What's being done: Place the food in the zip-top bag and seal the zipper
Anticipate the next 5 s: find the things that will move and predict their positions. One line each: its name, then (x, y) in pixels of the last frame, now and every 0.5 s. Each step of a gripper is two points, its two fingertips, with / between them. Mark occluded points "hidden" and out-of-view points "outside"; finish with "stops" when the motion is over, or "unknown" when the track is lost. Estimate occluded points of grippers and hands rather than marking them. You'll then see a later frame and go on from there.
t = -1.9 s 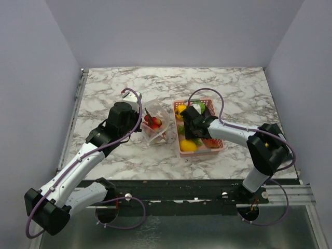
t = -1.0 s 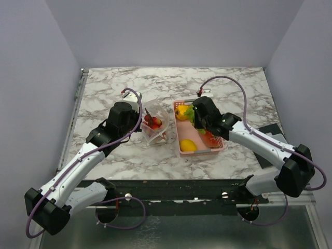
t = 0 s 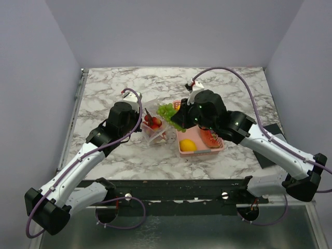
green grape bunch: (170, 115) (160, 117) (155, 115) (154, 119) (153, 122) (151, 123) (150, 122) (150, 123) (151, 126) (152, 131) (153, 134)
robot's left gripper: (141, 119)/(141, 119) (142, 119)/(142, 119) (144, 120)/(144, 120) (145, 121)/(145, 121) (145, 122)/(145, 122) (145, 121)/(145, 121) (144, 121)/(144, 121) (144, 121)/(144, 121) (146, 124)/(146, 124) (148, 126)/(148, 126) (150, 131)/(150, 131)
robot's right gripper: (174, 117)/(174, 117) (163, 119)/(163, 119) (154, 114)/(154, 114) (151, 114)/(153, 114) (144, 113)/(156, 112) (154, 114)/(166, 113) (162, 117)/(174, 116) (163, 121)/(166, 121) (164, 115)/(164, 115) (163, 113)/(163, 113) (163, 119)/(164, 118)

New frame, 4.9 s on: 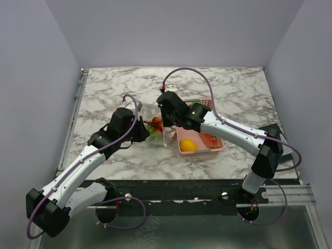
red watermelon slice: (209, 136) (209, 136) (209, 136) (209, 136) (208, 136) (205, 136) (202, 136) (201, 136) stops
robot's right gripper: (164, 119)/(164, 119) (168, 114)/(178, 112) (189, 123)/(199, 122) (201, 127)/(211, 126) (199, 126)/(210, 126) (200, 125)/(206, 124) (203, 124)/(203, 124) (195, 122)/(200, 122) (199, 119)/(208, 120) (202, 124)/(213, 125) (203, 126)/(213, 127)

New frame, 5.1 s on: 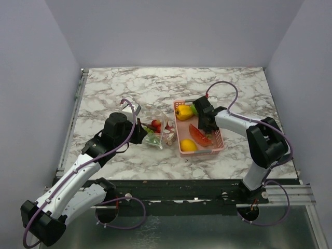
purple eggplant: (207, 123) (205, 119) (203, 114) (198, 112) (182, 118) (166, 125) (157, 131) (155, 130) (155, 128) stops
robot's right gripper: (204, 127)/(213, 127) (207, 124)/(213, 125) (209, 121)/(216, 122) (195, 120)/(202, 119) (179, 133)/(185, 130) (168, 139)/(174, 136) (160, 142)/(166, 139) (154, 139)/(165, 135) (159, 136)/(168, 133) (155, 135)/(164, 131) (153, 132)/(161, 128)

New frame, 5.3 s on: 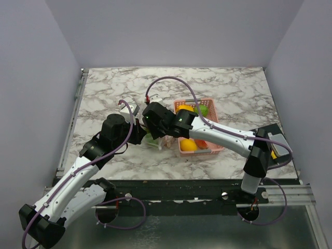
robot's left gripper: (146, 132)/(146, 132) (146, 131)/(146, 131) (147, 131)/(147, 131) (147, 132)/(147, 132) (151, 134)/(151, 134) stops
robot's right gripper: (153, 132)/(163, 128) (155, 135)/(164, 130) (157, 134)/(163, 131) (156, 129)/(160, 127) (159, 124)/(163, 122) (159, 123)/(162, 121) (155, 120)/(158, 118) (154, 119)/(165, 114) (165, 116)/(177, 112) (189, 133)/(202, 130) (198, 137)/(209, 136)

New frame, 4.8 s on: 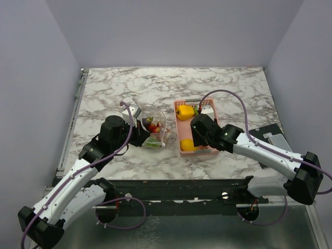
red watermelon slice: (199, 136) (199, 136) (198, 136) (197, 126) (188, 122) (172, 122) (156, 123) (151, 125) (150, 127) stops
robot's right gripper: (196, 139)/(208, 137) (197, 136)/(207, 135) (200, 136)/(202, 136) (201, 129)/(201, 129) (192, 119)/(192, 119) (169, 118)/(169, 118) (156, 122)/(156, 122) (150, 126)/(150, 126) (149, 128)/(150, 127) (148, 126)/(156, 122) (159, 121)/(173, 116)

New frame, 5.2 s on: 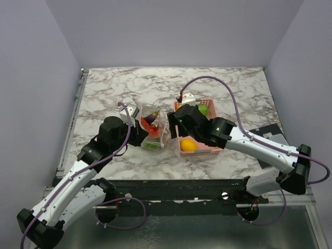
yellow lemon: (188, 145) (188, 145) (188, 145) (188, 145) (190, 143) (190, 134) (179, 124) (163, 117) (153, 123) (149, 128) (150, 130)
robot's right gripper: (171, 127)/(186, 123) (183, 138)/(202, 135) (183, 141)/(201, 141) (182, 146)/(198, 146) (184, 144)/(197, 144) (187, 134)/(200, 135) (177, 125)/(189, 123) (160, 118)/(172, 115) (148, 126)/(160, 123) (143, 130)/(155, 127) (146, 131)/(158, 129)

